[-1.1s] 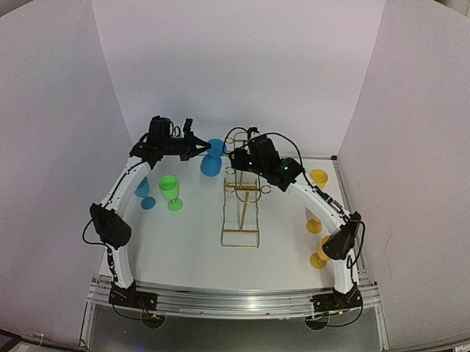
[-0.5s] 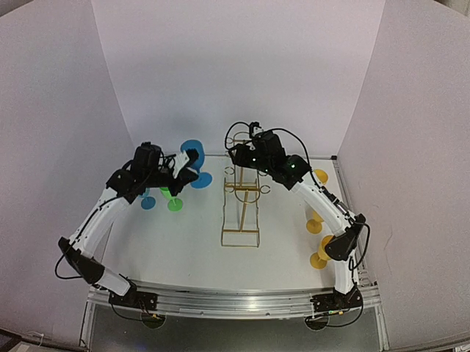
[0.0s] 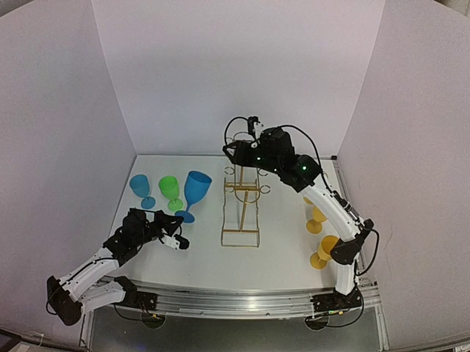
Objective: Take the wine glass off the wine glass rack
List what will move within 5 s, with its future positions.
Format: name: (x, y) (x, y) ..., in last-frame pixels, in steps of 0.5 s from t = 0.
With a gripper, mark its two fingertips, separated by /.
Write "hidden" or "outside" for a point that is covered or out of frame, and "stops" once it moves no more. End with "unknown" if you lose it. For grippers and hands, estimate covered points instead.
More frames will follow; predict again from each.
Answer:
left gripper: (183, 219)/(184, 217) (183, 218)/(184, 216) (183, 217)/(184, 214) (183, 216)/(183, 212) (177, 205)/(167, 202) (177, 199)/(161, 194) (185, 204)/(176, 195) (184, 202)/(180, 195) (186, 199)/(183, 194) (189, 186)/(186, 188) (190, 185)/(187, 187)
right gripper: (223, 149)/(231, 160) (218, 160)/(225, 170) (212, 170)/(218, 181) (207, 180)/(212, 189) (203, 189)/(207, 197) (198, 197)/(201, 206) (194, 198)/(198, 209) (192, 198)/(195, 210) (193, 192)/(198, 207) (216, 165)/(221, 190) (225, 166)/(229, 192)

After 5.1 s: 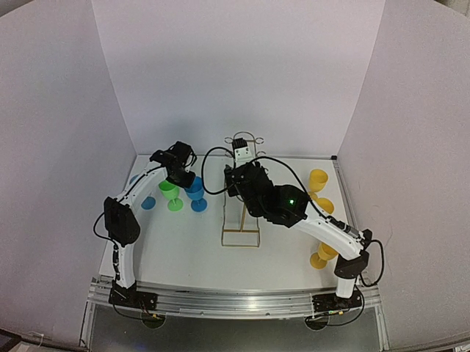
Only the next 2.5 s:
left gripper: (190, 185)/(187, 187) (193, 186)/(189, 188) (195, 184)/(189, 187) (165, 178)/(162, 187) (143, 190)/(143, 204) (140, 209)/(142, 224)
right gripper: (226, 167)/(230, 193) (227, 167)/(230, 193) (229, 168)/(234, 192) (289, 173)/(290, 191) (329, 193)/(329, 210) (332, 215)/(333, 233)

